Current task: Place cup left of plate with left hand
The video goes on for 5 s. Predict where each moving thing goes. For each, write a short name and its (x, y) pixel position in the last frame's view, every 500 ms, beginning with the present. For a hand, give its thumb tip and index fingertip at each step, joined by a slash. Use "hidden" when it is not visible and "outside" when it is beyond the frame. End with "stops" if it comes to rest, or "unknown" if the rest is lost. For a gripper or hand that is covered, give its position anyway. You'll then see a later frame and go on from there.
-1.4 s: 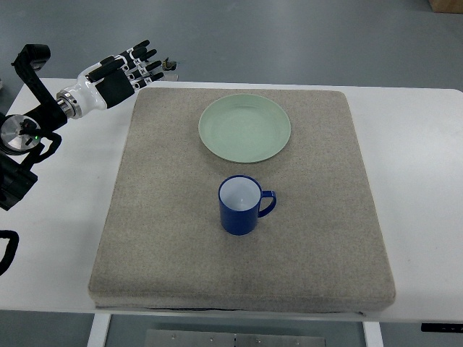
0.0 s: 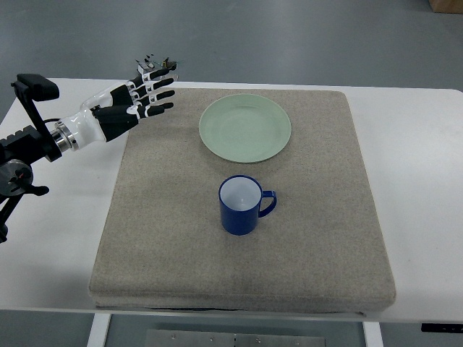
blue mug with white interior: (242, 205) (242, 205) (242, 205) (242, 205) (242, 205) (242, 205) (242, 205) (242, 206) (220, 157) (188, 112) (161, 102)
black and white robot hand: (163, 109)/(169, 71) (170, 155)/(178, 105) (194, 197)/(209, 139) (213, 218)/(230, 161) (231, 224)/(249, 168) (240, 224)/(259, 168) (243, 222)/(262, 175) (244, 219)/(262, 181) (224, 167)/(238, 129) (194, 118)/(201, 82) (169, 103)/(169, 74)

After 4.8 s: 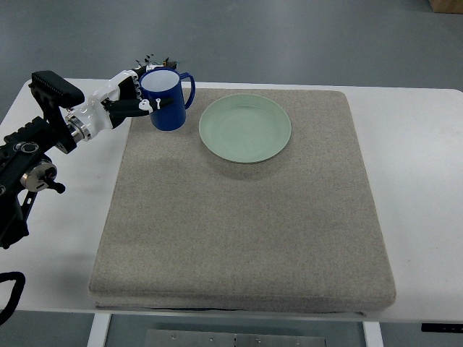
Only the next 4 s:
blue mug with white interior: (165, 99) (158, 105) (157, 108) (158, 114) stops
black and white robot hand: (172, 101)/(174, 70) (167, 105)/(165, 78) (168, 109)/(163, 78) (167, 112)/(153, 72) (141, 87)/(126, 48) (101, 34)/(86, 1) (94, 29)/(103, 0) (93, 26)/(121, 0) (109, 27)/(139, 1)

